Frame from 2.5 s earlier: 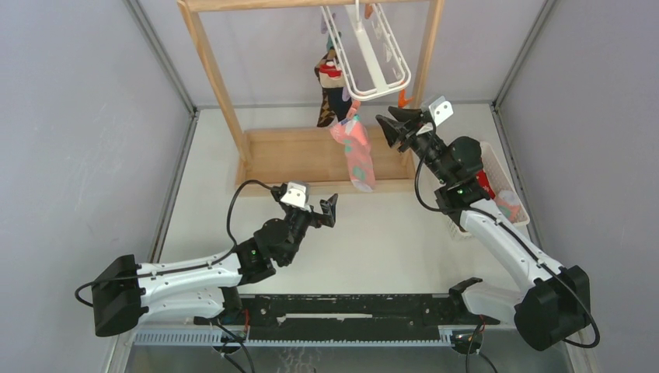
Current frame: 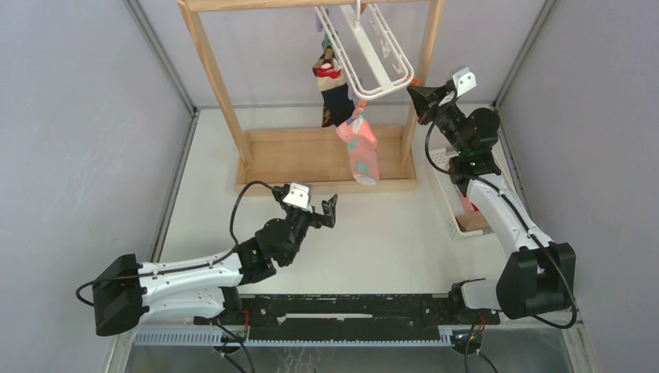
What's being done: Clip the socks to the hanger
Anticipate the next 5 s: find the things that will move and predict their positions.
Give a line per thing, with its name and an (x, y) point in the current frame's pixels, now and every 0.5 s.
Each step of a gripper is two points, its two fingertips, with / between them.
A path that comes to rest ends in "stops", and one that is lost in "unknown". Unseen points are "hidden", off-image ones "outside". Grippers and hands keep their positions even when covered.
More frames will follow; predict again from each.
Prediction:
pink sock with teal spots: (360, 148) (337, 147) (332, 140) (342, 149) (344, 148) (350, 149) (352, 148) (353, 150) (352, 151) (351, 148) (349, 144)
brown argyle sock: (329, 86) (345, 78) (343, 75) (347, 81) (335, 84) (332, 86) (331, 85) (337, 84) (346, 81) (349, 79) (351, 78)
left gripper: (337, 194)/(322, 201) (333, 191)/(311, 200) (331, 191)/(315, 200) (326, 190)/(313, 200) (328, 192)/(315, 201) (328, 192)/(316, 201) (328, 193)/(317, 201) (335, 190)/(318, 198) (363, 159)/(335, 168) (380, 141)/(351, 147) (389, 130)/(363, 132)
right gripper: (407, 88)/(414, 86) (392, 114)/(412, 101) (363, 128)/(384, 112) (377, 117)/(399, 103) (377, 117)/(396, 104) (380, 110)/(397, 103) (381, 106)/(396, 103) (383, 110)/(396, 106) (385, 114)/(398, 110) (387, 116)/(399, 112) (390, 119)/(400, 113)

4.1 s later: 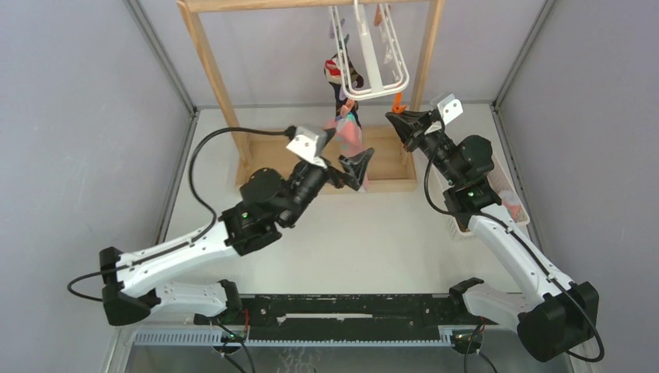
white clip hanger: (370, 47) (372, 47) (374, 47) (376, 48) (378, 48) (379, 49) (379, 49) (379, 50) (380, 51) (382, 54) (383, 58)
brown argyle sock: (348, 80) (350, 79) (352, 77) (354, 76) (357, 75) (361, 75) (360, 77) (361, 78) (361, 80) (365, 78) (366, 82)
left gripper: (373, 148)/(342, 158) (382, 138)/(354, 143) (392, 127)/(367, 128) (400, 118)/(378, 115) (402, 113)/(386, 110) (405, 107)/(394, 105) (403, 105)/(395, 102) (402, 104)/(394, 103) (402, 105)/(394, 104) (403, 113)/(396, 111) (404, 117)/(396, 115)
right gripper: (385, 114)/(398, 111) (388, 117)/(399, 112) (390, 119)/(400, 113) (392, 122)/(400, 114) (391, 122)/(400, 115) (390, 122)/(399, 115) (385, 127)/(397, 115) (383, 127)/(397, 117) (385, 126)/(397, 119) (389, 131)/(397, 125) (388, 135)/(398, 128)

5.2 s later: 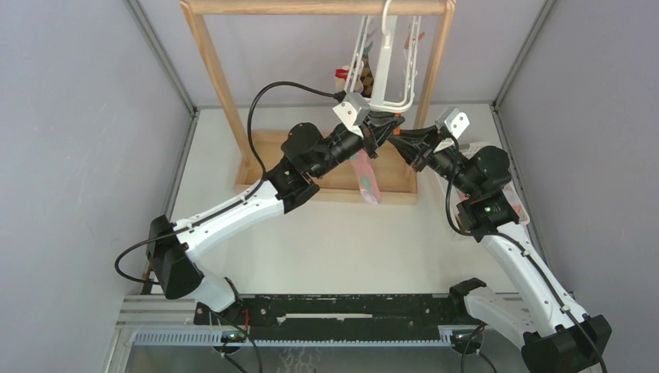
pink sock with teal spots: (360, 164) (351, 161) (354, 162) (342, 158) (354, 166) (349, 161) (352, 163) (348, 154) stops
navy sock with red and cream cuff: (349, 98) (350, 94) (351, 94) (349, 92) (353, 98) (353, 95) (355, 95) (358, 89) (366, 85) (374, 87) (372, 85)
brown argyle sock: (366, 84) (364, 83) (366, 82) (364, 82) (368, 81) (365, 81) (368, 80) (372, 78) (378, 77) stops
left gripper: (404, 119)/(396, 116) (400, 121)/(394, 119) (399, 122)/(393, 120) (402, 122)/(396, 119) (399, 134)/(390, 124) (402, 142)/(384, 126) (403, 130)/(384, 116) (410, 127)/(395, 114) (409, 124)/(399, 117) (411, 123)/(399, 117) (408, 118)/(400, 115)
right gripper: (387, 137)/(398, 130) (387, 138)/(398, 123) (388, 136)/(398, 121) (391, 134)/(401, 126) (393, 132)/(403, 126) stops

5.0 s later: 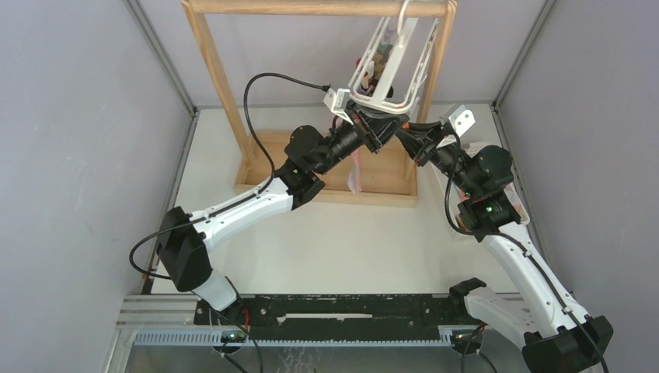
white clip hanger: (393, 63) (391, 64) (389, 66) (387, 67) (384, 70) stops
pink sock with teal spots: (350, 157) (353, 163) (345, 159) (338, 157) (335, 158) (331, 159) (331, 160) (333, 161) (333, 162) stops
navy sock with red and cream cuff: (372, 84) (374, 88) (370, 90) (366, 94) (361, 101) (356, 108) stops
brown argyle sock: (381, 76) (380, 79) (381, 85) (380, 90) (376, 93) (372, 96) (370, 99) (371, 101) (373, 102) (374, 103) (377, 108)
left gripper: (408, 117)/(401, 115) (404, 120)/(397, 117) (395, 122)/(388, 119) (387, 123)/(380, 121) (382, 124)/(375, 123) (376, 126)/(369, 125) (373, 127)/(366, 126) (371, 129)/(365, 127) (371, 130)/(364, 128) stops
right gripper: (395, 131)/(407, 124) (389, 136)/(404, 120) (421, 148)/(430, 126) (447, 159)/(452, 134) (447, 165)/(453, 146) (447, 170)/(455, 158) (450, 175)/(458, 165) (457, 178)/(463, 170) (454, 176)/(462, 171) (450, 173)/(458, 170) (450, 170)/(458, 168)

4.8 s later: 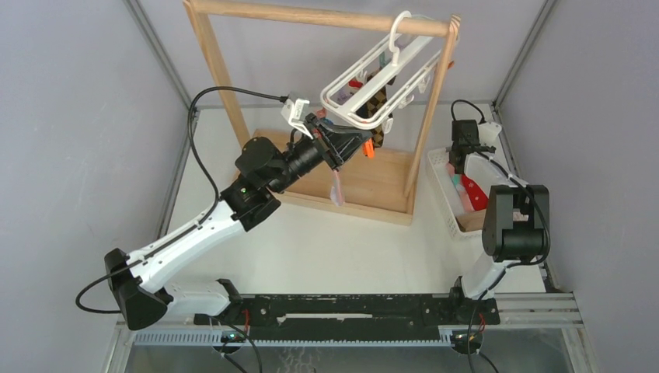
brown argyle sock: (377, 108) (376, 108) (376, 107) (374, 106) (375, 105) (373, 109) (375, 108) (375, 105) (375, 101) (373, 96) (373, 92)
red sock: (474, 191) (472, 189) (470, 187) (470, 185) (470, 185) (470, 186) (471, 186) (461, 188) (448, 190) (455, 192) (467, 195)
right gripper: (451, 170)/(459, 168) (448, 171)/(456, 169) (445, 172)/(453, 170) (448, 174)/(456, 173) (451, 175)/(459, 174) (455, 181)/(463, 179) (457, 181)/(465, 179) (451, 181)/(459, 181) (442, 183)/(448, 185) (429, 192)/(435, 189) (407, 204)/(413, 195)

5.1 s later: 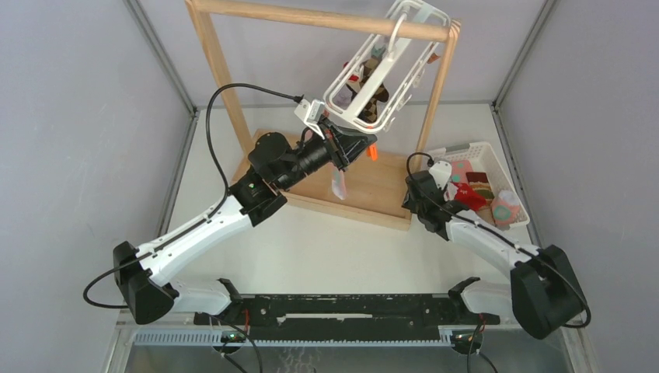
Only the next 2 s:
white clip hanger: (386, 65) (384, 66) (379, 63) (373, 57) (372, 53)
wooden rack: (324, 124) (322, 118) (319, 111) (317, 105) (316, 103)
pink sock with teal spots: (337, 163) (331, 163) (330, 153) (330, 151) (340, 148)
navy sock with red and cream cuff: (359, 102) (357, 104) (353, 101) (349, 87) (344, 83)
brown argyle sock: (373, 92) (374, 98) (370, 91) (364, 77) (356, 66)
left gripper: (377, 137)/(371, 135) (374, 130)/(368, 128) (370, 120)/(364, 117) (375, 112)/(369, 110) (386, 108)/(379, 106)
right gripper: (404, 206)/(410, 196) (403, 198)/(408, 188) (403, 186)/(409, 175) (404, 175)/(411, 160) (421, 165)/(434, 166)

